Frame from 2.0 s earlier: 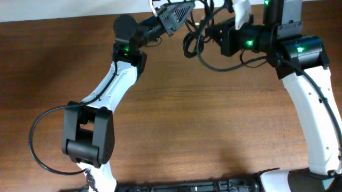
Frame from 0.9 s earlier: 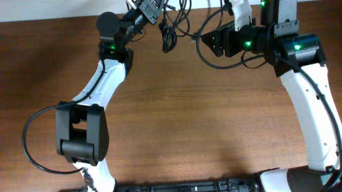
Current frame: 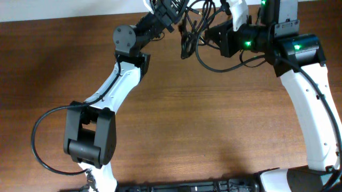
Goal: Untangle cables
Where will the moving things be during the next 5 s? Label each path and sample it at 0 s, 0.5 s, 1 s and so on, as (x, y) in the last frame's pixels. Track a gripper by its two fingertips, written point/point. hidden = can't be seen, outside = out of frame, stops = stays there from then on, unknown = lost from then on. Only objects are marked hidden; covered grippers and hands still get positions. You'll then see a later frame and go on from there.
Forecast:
thick black cable: (193, 28) (183, 36) (173, 30) (177, 36) (182, 33) (187, 30) (190, 29) (192, 27) (193, 22) (197, 26) (192, 33)
long thin black cable: (189, 37) (181, 45) (169, 39) (174, 47) (178, 43) (183, 41) (188, 44) (194, 35) (194, 30) (197, 32) (188, 41)
short black cable: (188, 34) (181, 43) (166, 36) (172, 41) (178, 37) (184, 33) (187, 35) (190, 31) (190, 28) (188, 32) (184, 41)
robot's left gripper: outside (174, 1)/(174, 1) outside outside outside outside outside outside outside outside outside
robot's right gripper: (206, 33)/(206, 33) (193, 44)/(193, 44) (195, 42)/(195, 42) (203, 34)/(224, 19) (192, 44)/(215, 39) (179, 44)/(201, 44) (179, 37)/(199, 31) (182, 34)/(192, 31) (179, 21)/(200, 14) (207, 4)/(207, 4) (199, 20)/(199, 20)

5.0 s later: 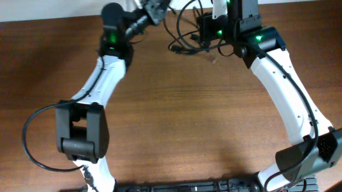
thick black cable: (192, 33) (198, 37) (194, 38) (193, 41) (191, 40) (186, 29) (183, 23) (181, 19) (189, 23) (193, 28) (189, 26)
long thin black cable: (188, 41) (190, 48) (186, 52) (187, 55) (186, 58) (178, 56) (172, 60) (167, 64) (169, 64) (175, 64) (170, 62)
short black cable: (184, 41) (187, 47) (182, 48) (183, 50) (179, 53) (175, 48) (172, 46) (170, 45) (173, 51) (176, 48) (170, 47)
robot's left gripper: outside outside/(152, 9) (191, 24)/(186, 55) (198, 37)/(195, 51) (194, 30)/(194, 31) (183, 11)/(183, 11) (195, 18)/(195, 18) outside (190, 5)/(191, 5) (190, 1)/(190, 1) outside
robot's right gripper: (199, 20)/(199, 20) (210, 15)/(210, 15) (199, 16)/(199, 16) (195, 12)/(195, 12) (200, 16)/(216, 10) (208, 32)/(223, 17) (206, 26)/(207, 25) (206, 31)/(206, 31) (203, 26)/(211, 16) (207, 24)/(207, 24) (201, 34)/(201, 34)

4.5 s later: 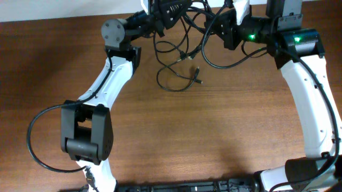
thick black cable: (193, 28) (189, 26) (185, 23) (193, 30) (209, 44) (195, 33) (184, 32) (178, 40) (177, 50) (188, 61) (187, 61)
long thin black cable: (175, 64) (170, 62) (165, 60) (170, 63) (181, 71) (174, 69) (172, 69) (171, 70) (165, 73) (168, 76) (171, 83)
short black cable: (176, 48) (170, 47) (164, 46) (171, 52) (188, 63) (184, 56) (182, 57) (179, 61) (169, 60) stops
robot's left gripper: (190, 1)/(190, 1) outside outside (199, 19)/(199, 19) (213, 39)/(213, 39) outside (196, 6)/(196, 6) outside (178, 20)/(178, 20) (157, 9)/(183, 23) (102, 16)/(132, 22)
robot's right gripper: (207, 24)/(207, 24) (201, 34)/(201, 34) (197, 35)/(210, 20) (202, 14)/outside outside (204, 24)/(226, 15) (206, 30)/(229, 30) (228, 46)/(256, 47) (227, 42)/(256, 43) (227, 40)/(255, 41) (184, 51)/(206, 51)

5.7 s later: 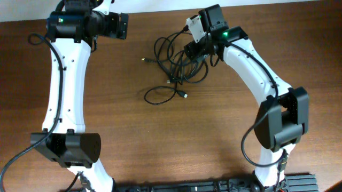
thick black cable: (187, 61) (187, 60) (192, 37) (265, 117) (304, 131) (322, 100) (331, 74) (319, 86) (322, 106) (324, 109) (324, 109)
long thin black cable: (171, 83) (171, 83) (183, 90) (187, 93) (188, 95) (187, 96) (187, 96) (187, 96) (187, 96) (187, 96) (191, 91)
short black cable: (169, 62) (169, 62) (175, 77) (173, 83) (172, 85) (171, 85) (171, 85) (171, 85) (171, 85) (171, 85) (173, 84)
robot's left gripper: (96, 20)/(126, 25) (96, 20)/(126, 26) (97, 21)/(126, 26) (108, 22)/(136, 28) stops
robot's right gripper: (187, 53)/(201, 44) (195, 50)/(195, 50) outside outside outside outside outside outside (254, 43)/(275, 45) (188, 59)/(210, 60) (192, 82)/(192, 82)

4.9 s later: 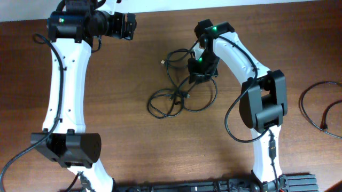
long thin black cable: (187, 96) (206, 72) (214, 51) (229, 50) (236, 46) (259, 42) (265, 40) (284, 60) (303, 80) (318, 96) (317, 88)
short black cable: (171, 85) (183, 77) (200, 75) (219, 73) (216, 73) (216, 73) (216, 73) (193, 68) (169, 64) (156, 62) (164, 63)
robot's left gripper: (108, 19)/(136, 25) (108, 19)/(136, 25) (108, 19)/(136, 25) (108, 19)/(136, 25) (118, 14)/(144, 22) (177, 52)/(196, 60) (182, 73)/(204, 74) (182, 72)/(182, 72) (116, 60)/(116, 60) (125, 59)/(125, 59) (134, 58)/(134, 58)
robot's right gripper: (190, 82)/(194, 83) (218, 22)/(218, 22) outside outside outside outside outside outside outside outside outside

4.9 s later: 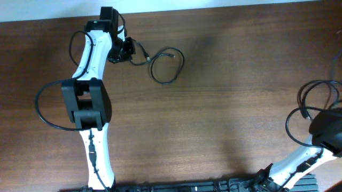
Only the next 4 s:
long thin black cable: (320, 88) (306, 88) (301, 91) stops
short black cable: (161, 63) (178, 59) (204, 61) (228, 54) (258, 52) (297, 60) (320, 64) (320, 63) (320, 60)
robot's left gripper: (133, 58)/(133, 58) (149, 50)/(149, 50) (187, 9)/(187, 9) (197, 10)/(205, 16) (177, 19)/(198, 28) stops
robot's right gripper: outside (296, 34)/(315, 40) (208, 46)/(215, 27) (203, 30)/(203, 30) outside outside (316, 68)/outside (276, 55)/(298, 62) (191, 68)/(208, 63)

